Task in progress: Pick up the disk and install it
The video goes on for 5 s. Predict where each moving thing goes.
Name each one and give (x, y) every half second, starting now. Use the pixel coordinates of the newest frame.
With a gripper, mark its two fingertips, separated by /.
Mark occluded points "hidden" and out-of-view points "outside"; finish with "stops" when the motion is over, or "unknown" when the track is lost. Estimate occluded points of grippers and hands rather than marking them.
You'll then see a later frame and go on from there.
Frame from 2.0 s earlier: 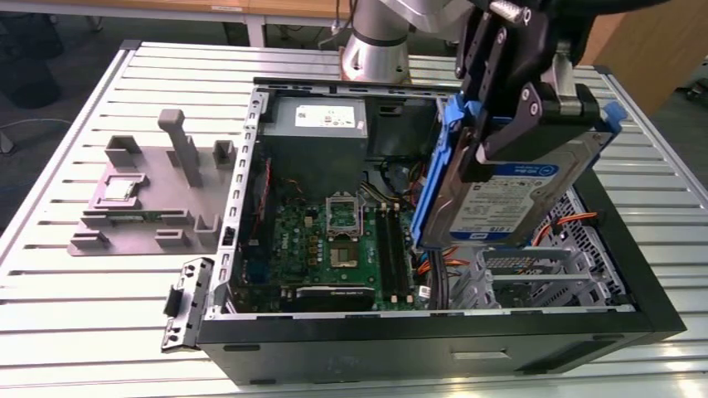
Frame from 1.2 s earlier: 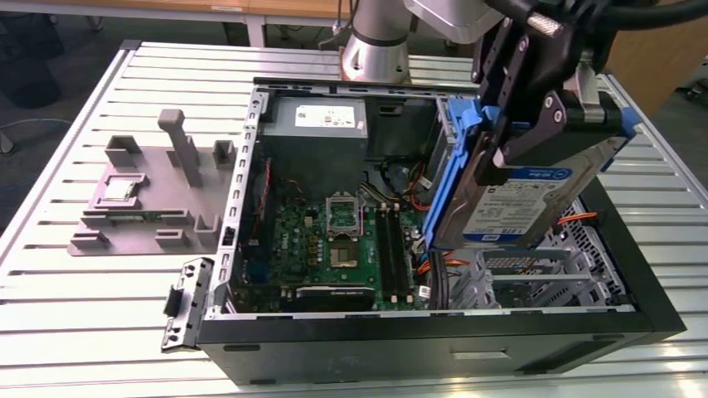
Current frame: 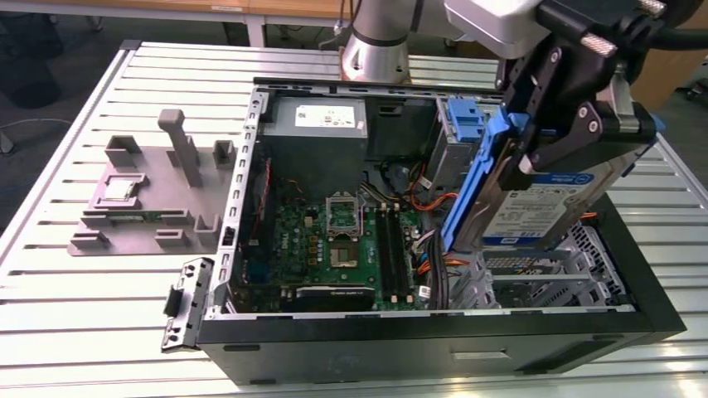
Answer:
hard disk in blue caddy: (539, 188) (546, 190) (550, 191) (550, 191) (550, 191) (553, 193) (559, 195) (568, 197) (578, 200) (586, 202) (590, 205)
gripper: (514, 183)/(503, 157) (521, 184)/(510, 158) (524, 185)/(513, 159) (524, 185)/(513, 159) (524, 185)/(513, 159) (526, 185)/(515, 159) (534, 188)/(522, 162) (544, 192)/(531, 166) (554, 194)/(541, 168) (564, 195)/(550, 169) (568, 197)/(555, 171)

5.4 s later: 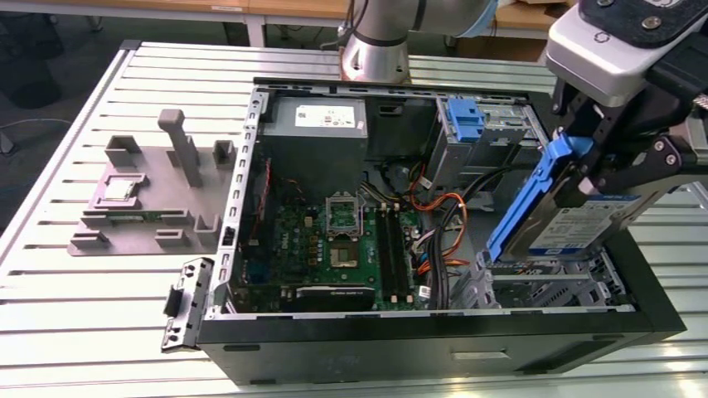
hard disk in blue caddy: (592, 207) (592, 211) (592, 215) (592, 219) (591, 222) (589, 223) (588, 224) stops
gripper: (569, 200)/(556, 174) (569, 203)/(556, 178) (569, 207)/(556, 181) (570, 212)/(557, 186) (569, 213)/(556, 187) (568, 215)/(555, 188) stops

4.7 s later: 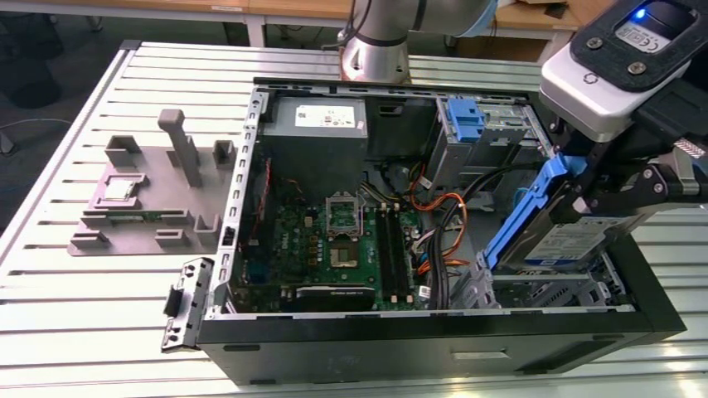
hard disk in blue caddy: (585, 226) (582, 227) (580, 229) (579, 231) (577, 233) (575, 235) (574, 237) (572, 239) (570, 242) (567, 245) (564, 249)
gripper: (564, 216)/(552, 190) (563, 218)/(551, 192) (561, 220)/(549, 195) (560, 223)/(548, 197) (559, 225)/(548, 199) (559, 227)/(547, 201) (557, 229)/(546, 203) (555, 232)/(544, 206) (553, 235)/(542, 209) (551, 238)/(540, 212) (549, 241)/(538, 216)

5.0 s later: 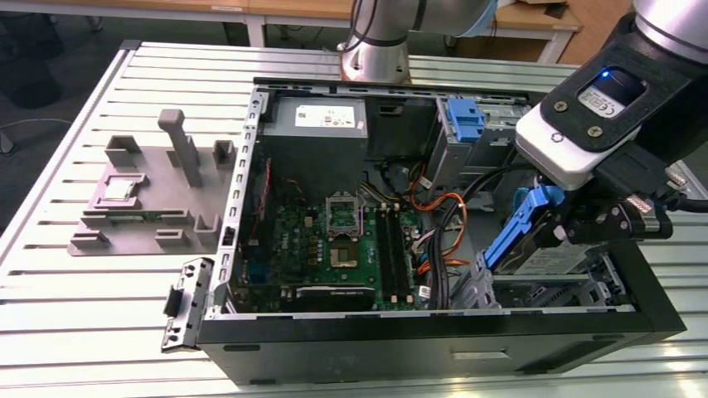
hard disk in blue caddy: (564, 249) (562, 251) (560, 254) (558, 256) (556, 259) (553, 262) (550, 265) (548, 268) (546, 270) stops
gripper: (549, 241)/(538, 216) (546, 244)/(536, 219) (544, 247)/(534, 222) (543, 250)/(532, 225) (541, 253)/(531, 228) (539, 256)/(529, 231) (537, 259)/(527, 234) (535, 261)/(526, 236) (533, 264)/(524, 239) (531, 267)/(522, 242) (530, 269)/(521, 244)

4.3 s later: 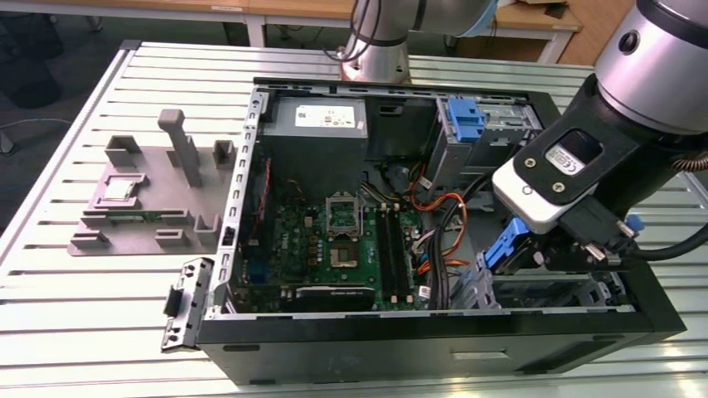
hard disk in blue caddy: (544, 272) (543, 273) (542, 275) (540, 276) (539, 277) (538, 278) (537, 279) (535, 280) (533, 282) (530, 284) (527, 285)

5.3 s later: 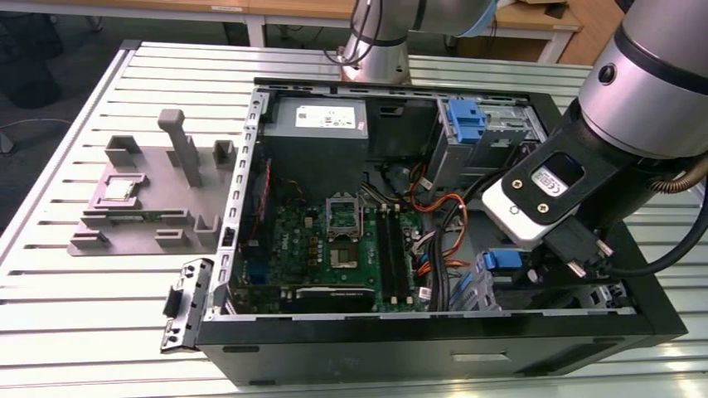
gripper: (527, 281)/(514, 244) (527, 281)/(514, 244) (525, 276)/(515, 249) (521, 267)/(518, 259) (520, 263)/(520, 263) (520, 263)/(520, 263) (520, 263)/(520, 263) (521, 263)/(521, 263) (527, 263)/(527, 263) (528, 262)/(528, 262) (533, 257)/(533, 257)

